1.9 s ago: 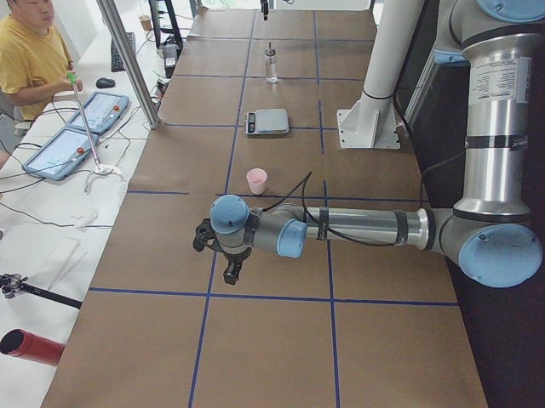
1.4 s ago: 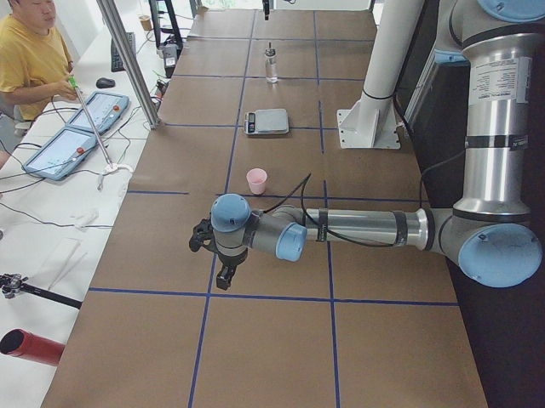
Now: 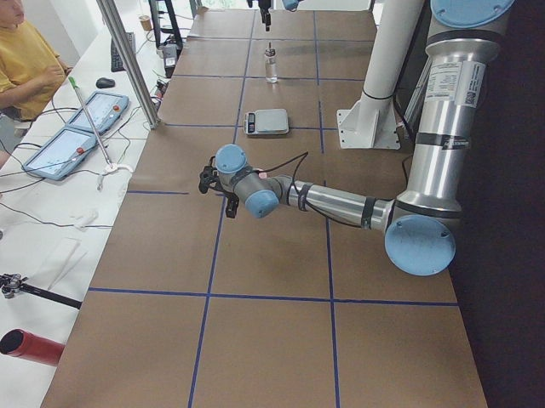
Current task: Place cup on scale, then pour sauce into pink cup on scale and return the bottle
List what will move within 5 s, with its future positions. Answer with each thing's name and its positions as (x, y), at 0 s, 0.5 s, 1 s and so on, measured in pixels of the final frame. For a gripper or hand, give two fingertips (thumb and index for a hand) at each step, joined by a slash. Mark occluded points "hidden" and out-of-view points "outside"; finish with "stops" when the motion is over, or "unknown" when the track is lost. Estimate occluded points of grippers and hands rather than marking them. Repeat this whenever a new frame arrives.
pink cup: (256, 180) (256, 180) (256, 180) (257, 180) (259, 175) (261, 146) (262, 118) (263, 104) (264, 107) stops
robot's left gripper: (235, 211)/(240, 190) (248, 192)/(251, 173) (254, 192)/(258, 175) (258, 193)/(260, 182) (259, 179)/(259, 179) (257, 134)/(257, 133) (262, 110)/(262, 109) (265, 111)/(265, 111) (266, 114)/(266, 113) (266, 116)/(266, 115) (268, 116)/(267, 108)

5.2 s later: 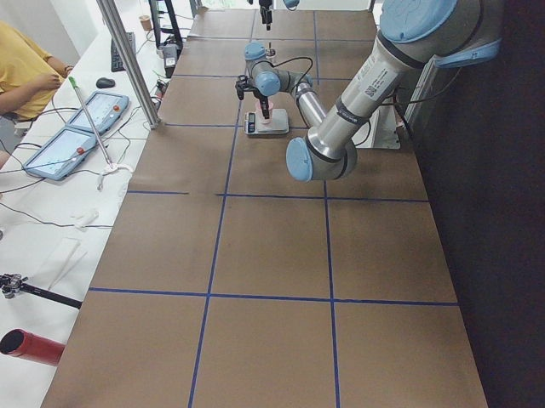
robot's left gripper: (269, 112)/(268, 101) (267, 109)/(266, 96) (255, 119)/(254, 101) (242, 145)/(246, 127) (234, 169)/(243, 151) (232, 172)/(240, 155) stops
robot's right gripper: (270, 28)/(266, 22) (275, 32)/(270, 28) (287, 48)/(284, 42) (294, 67)/(292, 60) (285, 65)/(284, 56) (281, 62)/(281, 54) (280, 66)/(280, 57) (279, 69)/(279, 60) (278, 71)/(278, 61) (277, 72)/(278, 62) (273, 73)/(273, 62)

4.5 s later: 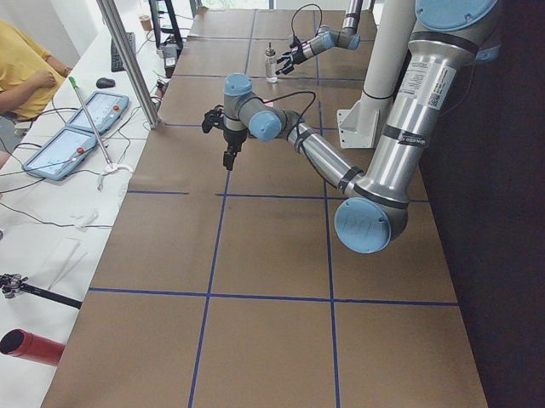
clear glass sauce bottle: (271, 65) (271, 65) (271, 65) (270, 65) (268, 63) (265, 62) (261, 61) (259, 62) (259, 66) (260, 70) (261, 75)
robot's right gripper: (278, 72)/(278, 62) (273, 73)/(273, 62) (270, 72)/(271, 61) (270, 73)/(270, 63) (268, 73)/(268, 66) (263, 70)/(263, 62) (259, 69)/(258, 59) (257, 75)/(257, 63) (256, 75)/(254, 62) (259, 75)/(256, 62) (260, 78)/(257, 66)

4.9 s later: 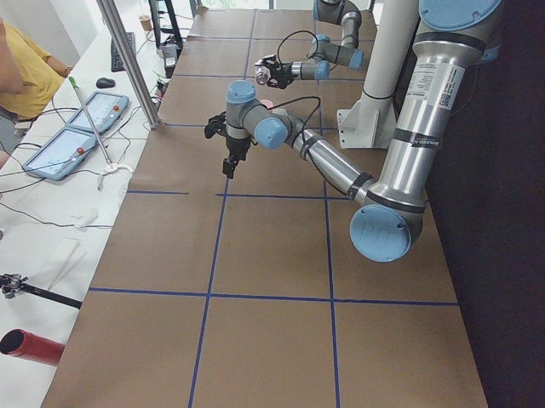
hand (in image) on the left: outside outside outside outside outside outside (17, 45)/(13, 41) (30, 52)/(28, 49) (31, 54)/(30, 51) (40, 61)/(41, 60) (50, 69)/(55, 71)

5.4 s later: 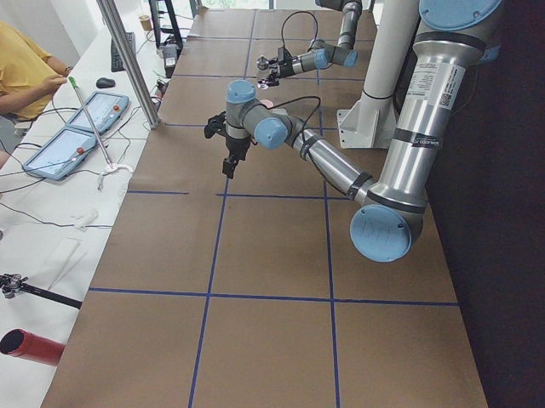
robot's right gripper: (260, 80)/(260, 69) (263, 70)/(264, 63) (265, 68)/(266, 61) (265, 71)/(267, 63) (266, 71)/(267, 64) (266, 72)/(267, 65) (266, 73)/(268, 64) (268, 73)/(271, 63) (278, 73)/(280, 63) (287, 69)/(287, 59) (290, 67)/(290, 56)

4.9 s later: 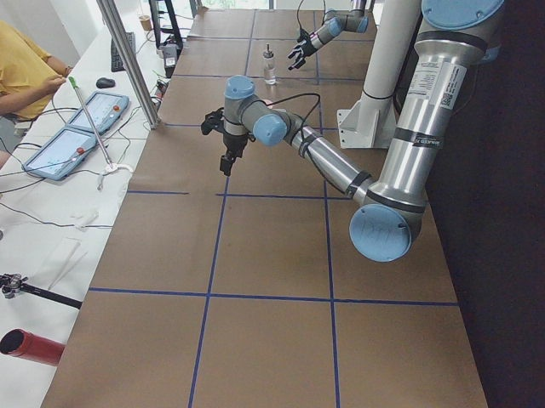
robot's left gripper: (228, 175)/(239, 158) (226, 176)/(238, 159) (212, 190)/(225, 172) (209, 231)/(219, 207) (198, 275)/(210, 246) (209, 290)/(216, 258) (223, 267)/(226, 239) (239, 283)/(247, 254) (241, 286)/(248, 256) (237, 292)/(239, 262) (230, 291)/(233, 260)
robot's right gripper: (291, 68)/(290, 57) (285, 61)/(284, 49) (274, 46)/(272, 35) (254, 30)/(251, 19) (257, 15)/(255, 7) (270, 14)/(268, 6) (273, 14)/(271, 6) stops

